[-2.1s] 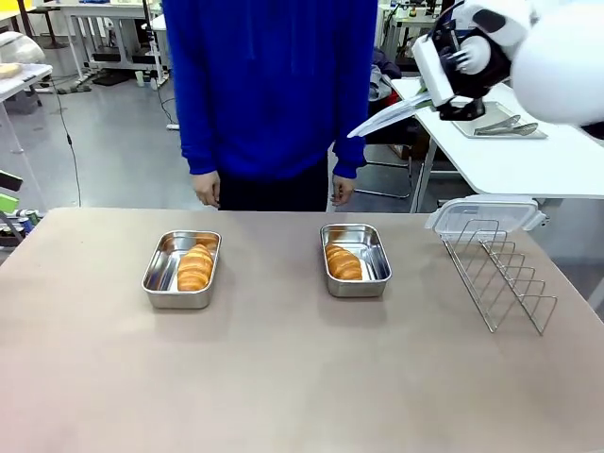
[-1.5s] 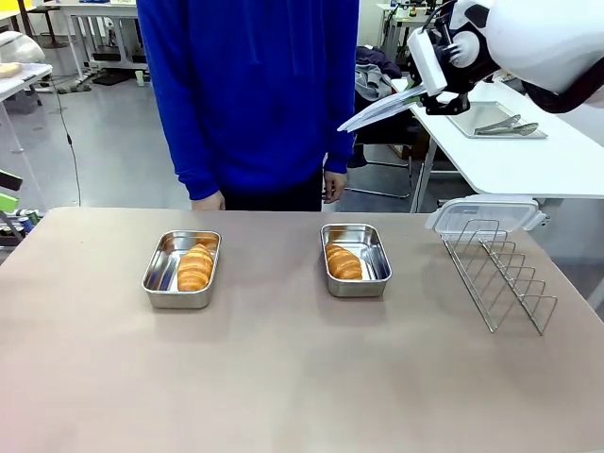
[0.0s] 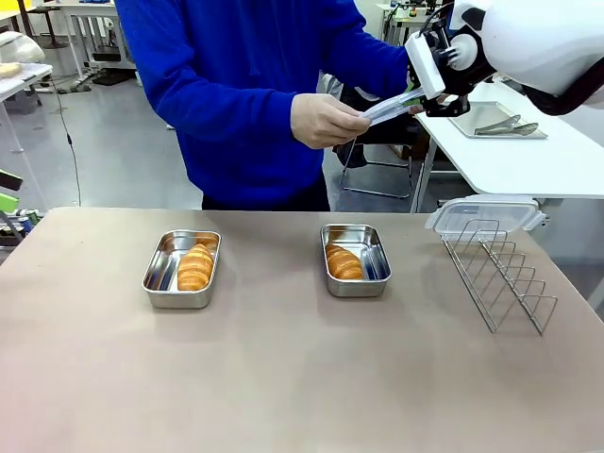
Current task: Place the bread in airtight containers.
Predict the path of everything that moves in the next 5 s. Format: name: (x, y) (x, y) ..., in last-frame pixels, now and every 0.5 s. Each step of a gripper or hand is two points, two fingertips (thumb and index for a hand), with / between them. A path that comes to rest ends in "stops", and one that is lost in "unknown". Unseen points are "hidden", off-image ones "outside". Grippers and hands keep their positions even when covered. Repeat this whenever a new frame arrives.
clear plastic clip lid: (386, 109) (388, 108) (360, 122) (277, 155) (207, 205) (183, 254) (183, 260) stops
hand on the left: (363, 114)/(369, 123) (362, 115)/(368, 123) (329, 119)/(336, 135) (250, 144)/(246, 159) (186, 194)/(168, 201) (160, 242)/(140, 251) (159, 250)/(138, 259) (158, 250)/(139, 259) (160, 251)/(143, 260) (166, 253)/(153, 270) (181, 257)/(173, 293)
hand on the right: (412, 97)/(411, 110) (412, 92)/(410, 106) (381, 109)/(381, 124) (306, 146)/(310, 163) (245, 193)/(253, 210) (219, 241)/(231, 253) (217, 247)/(231, 258) (217, 248)/(229, 261) (215, 248)/(223, 265) (213, 245)/(213, 260) (208, 238)/(195, 244)
robot's right gripper: (402, 100)/(405, 106) (398, 85)/(411, 118) (420, 66)/(433, 113) (474, 49)/(475, 89) (537, 115)/(540, 139) (537, 132)/(538, 153) (536, 137)/(537, 158) (536, 137)/(537, 158) (502, 142)/(505, 167) (496, 170)/(507, 195) (491, 184)/(503, 209)

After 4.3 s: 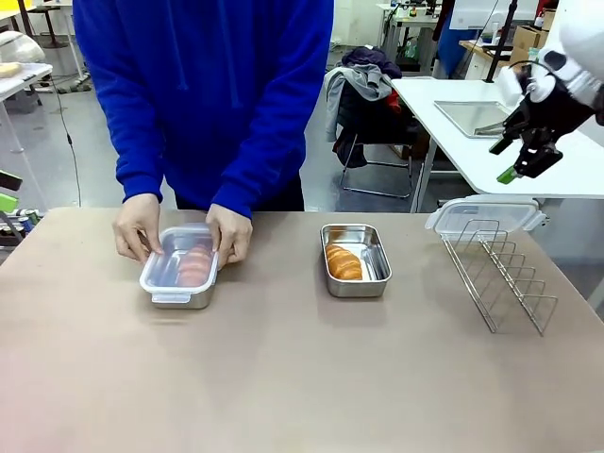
clear plastic clip lid: (485, 216) (485, 216) (485, 216) (485, 215) (486, 210) (509, 170) (505, 98) (416, 106) (403, 120) stops
hand on the left: (160, 252)/(145, 260) (175, 256)/(165, 283) (190, 261)/(178, 298) (192, 244)/(178, 270) (177, 190)/(172, 195) (184, 207)/(179, 213) (202, 208)/(196, 215) (210, 204)/(206, 210) (262, 177)/(263, 191) (343, 139)/(349, 165) (373, 134)/(376, 145)
hand on the right: (214, 248)/(220, 267) (210, 241)/(202, 251) (208, 236)/(193, 236) (225, 217)/(217, 216) (266, 172)/(270, 179) (311, 167)/(311, 173) (322, 175)/(322, 182) (328, 198)/(327, 204) (358, 167)/(356, 180) (405, 115)/(400, 140) (422, 98)/(419, 120)
robot's right gripper: (494, 158)/(502, 185) (494, 179)/(506, 204) (487, 198)/(493, 211) (486, 200)/(491, 210) (492, 204)/(494, 209) (519, 161)/(521, 166) (528, 85)/(531, 92) (437, 96)/(440, 104) (416, 117)/(420, 124) stops

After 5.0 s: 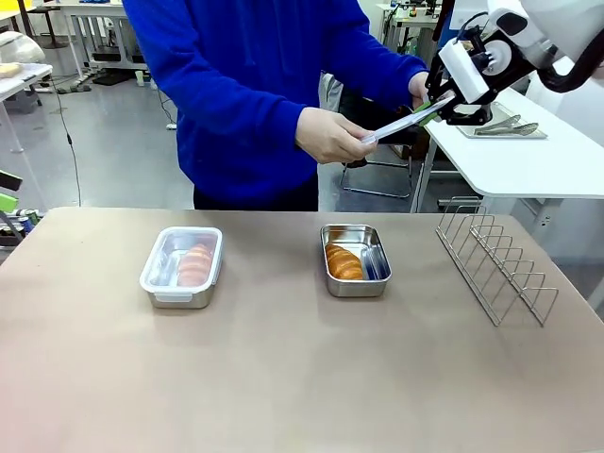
clear plastic clip lid: (405, 122) (405, 122) (382, 138) (363, 203) (357, 250) stops
hand on the left: (373, 134)/(376, 145) (373, 135)/(376, 146) (355, 146)/(359, 161) (337, 196)/(327, 222) (331, 246)/(315, 269) (332, 249)/(312, 264) (331, 252)/(311, 266) (331, 253)/(314, 260) (331, 258)/(312, 269) (381, 269)/(372, 290) (263, 218)/(256, 227)
hand on the right: (422, 98)/(419, 120) (421, 100)/(418, 120) (396, 122)/(410, 138) (375, 183)/(390, 192) (384, 237)/(399, 243) (384, 241)/(400, 249) (384, 243)/(400, 252) (381, 243)/(394, 253) (379, 241)/(394, 258) (351, 218)/(361, 228) (341, 190)/(345, 197)
robot's right gripper: (416, 117)/(420, 124) (413, 109)/(425, 131) (429, 93)/(441, 123) (531, 59)/(542, 100) (589, 142)/outside (590, 152)/(602, 173) stops

